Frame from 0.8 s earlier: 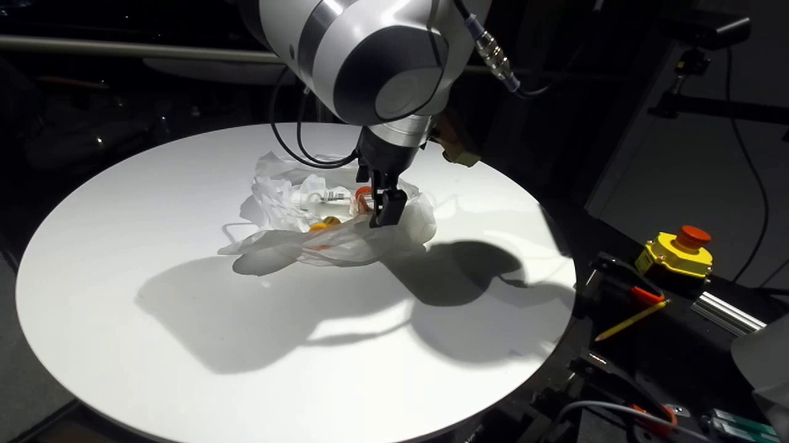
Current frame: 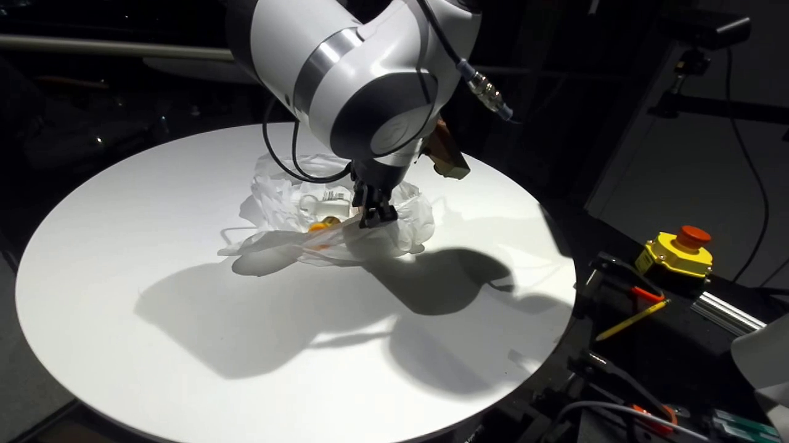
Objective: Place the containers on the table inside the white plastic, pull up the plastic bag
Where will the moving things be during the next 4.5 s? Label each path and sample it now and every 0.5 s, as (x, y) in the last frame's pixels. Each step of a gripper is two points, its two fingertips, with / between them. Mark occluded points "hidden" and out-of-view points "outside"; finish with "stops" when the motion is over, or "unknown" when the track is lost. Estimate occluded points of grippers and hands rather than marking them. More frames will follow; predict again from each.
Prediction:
white plastic bag: (333, 215) (334, 214) (327, 207) (321, 172) (314, 138) (334, 119) (347, 108) (349, 111) (349, 119) (349, 128)
small orange and yellow container: (325, 233) (325, 230) (322, 226) hidden hidden hidden (326, 196) (328, 209) stops
black robot gripper: (374, 228)/(365, 218) (383, 221)/(376, 215) (376, 175)/(369, 172) (359, 117)/(351, 114) (341, 59)/(334, 57) outside outside outside outside outside

